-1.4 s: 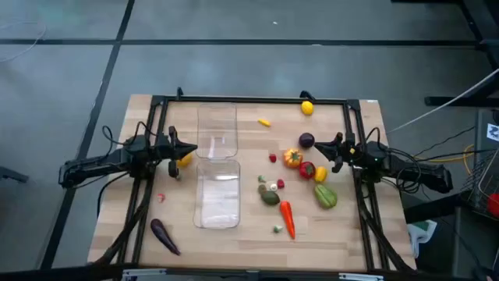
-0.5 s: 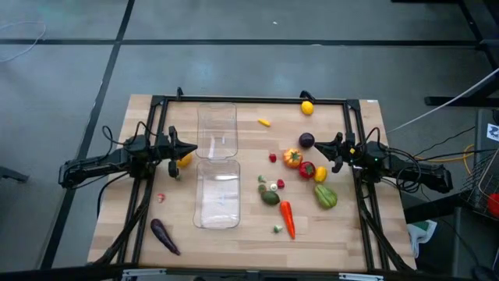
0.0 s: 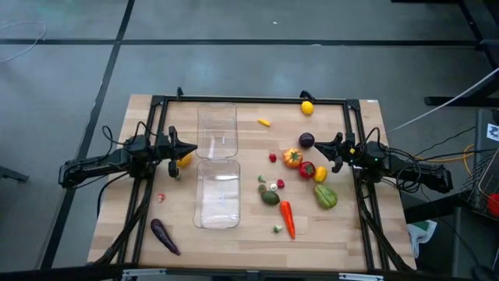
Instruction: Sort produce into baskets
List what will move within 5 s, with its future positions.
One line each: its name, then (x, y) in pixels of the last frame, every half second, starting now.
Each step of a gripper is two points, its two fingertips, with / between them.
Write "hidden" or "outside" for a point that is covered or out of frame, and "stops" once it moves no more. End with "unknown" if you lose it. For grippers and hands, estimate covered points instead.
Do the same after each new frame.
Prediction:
dark purple round fruit: (306, 140) (306, 140) (306, 140) (306, 140) (306, 140) (306, 140) (306, 140) (306, 140) (306, 140) (305, 139) (298, 129)
robot's right gripper: (314, 145)/(314, 144) (314, 145)/(314, 144) (314, 143)/(315, 142) (315, 143)/(317, 136) (320, 140)/(322, 129) (317, 128)/(327, 120) (306, 127)/(320, 119) (302, 134)/(315, 128) (300, 143)/(313, 137) (301, 144)/(311, 139) (294, 134)/(303, 129)

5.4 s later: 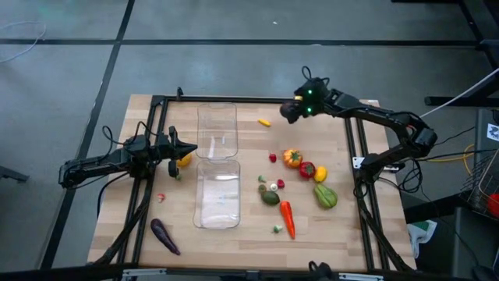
dark purple round fruit: (287, 110) (262, 114) (237, 120) (228, 129) (225, 136) (224, 136) (223, 136) (225, 144) (228, 146) stops
robot's left gripper: (197, 148)/(197, 148) (197, 148)/(197, 148) (197, 146)/(197, 146) (198, 147)/(198, 147) (198, 146)/(198, 146) (198, 146)/(198, 146) (198, 146)/(198, 146) (198, 146)/(198, 146) (195, 141)/(195, 141) (193, 134)/(192, 141) (180, 123)/(180, 132)
robot's right gripper: (281, 114)/(290, 109) (258, 116)/(263, 107) (232, 126)/(237, 116) (221, 136)/(227, 127) (222, 141)/(227, 132) (220, 141)/(226, 131) (221, 141)/(226, 131) (220, 142)/(227, 130) (219, 142)/(225, 129) (226, 135)/(230, 118) (245, 127)/(251, 108)

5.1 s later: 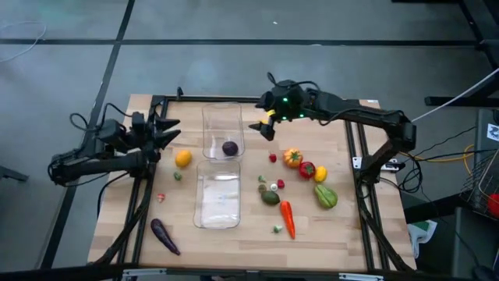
robot's left gripper: (180, 122)/(181, 130) (185, 123)/(188, 131) (168, 140)/(175, 144) (174, 149)/(181, 153) (182, 149)/(188, 154) (181, 149)/(188, 155) (178, 155)/(185, 161) stops
robot's right gripper: (250, 126)/(256, 107) (278, 134)/(287, 117) (282, 143)/(290, 128) stops

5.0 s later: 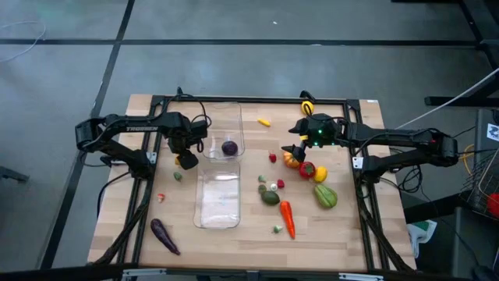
orange mango: (183, 158) (183, 158) (183, 157) (184, 155) (183, 152) (198, 152) (220, 166) (229, 178) stops
robot's left gripper: (181, 155)/(184, 160) (181, 155)/(184, 161) (180, 153)/(186, 162) (184, 154)/(188, 161) (183, 149)/(187, 157) (194, 145)/(199, 153) (219, 165)/(223, 174) (223, 177)/(227, 186) stops

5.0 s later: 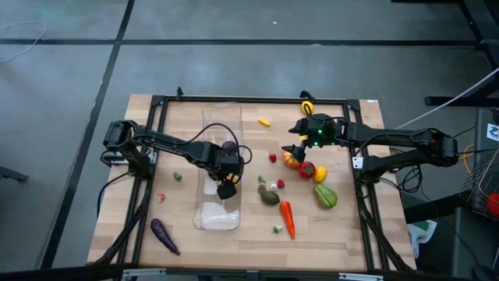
orange mango: (231, 180) (231, 187) stops
robot's left gripper: (224, 175)/(229, 186) (225, 173)/(230, 184) (187, 163)/(193, 175) (174, 169)/(182, 179) (172, 171)/(181, 180) (174, 173)/(182, 182) (176, 177)/(180, 181) (175, 175)/(178, 179) (183, 171)/(187, 174) (213, 144)/(216, 146) (220, 141)/(223, 145)

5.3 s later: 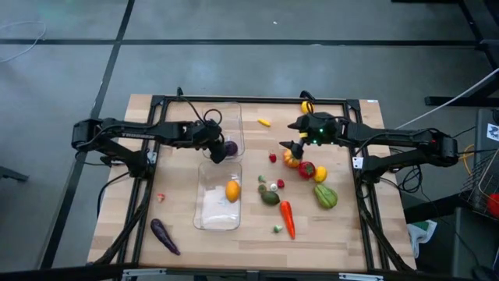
red strawberry: (273, 158) (273, 158) (273, 158) (273, 158) (273, 158) (273, 158) (270, 155) (259, 144) (247, 142) (241, 142) (240, 143)
robot's right gripper: (280, 142)/(288, 126) (275, 139)/(284, 125) (267, 151)/(275, 138) (270, 159)/(277, 146) (270, 164)/(277, 150) (271, 160)/(276, 151) (269, 157)/(272, 151) (256, 147)/(259, 141) (246, 139)/(248, 131) (239, 147)/(241, 140) (239, 145)/(241, 139)

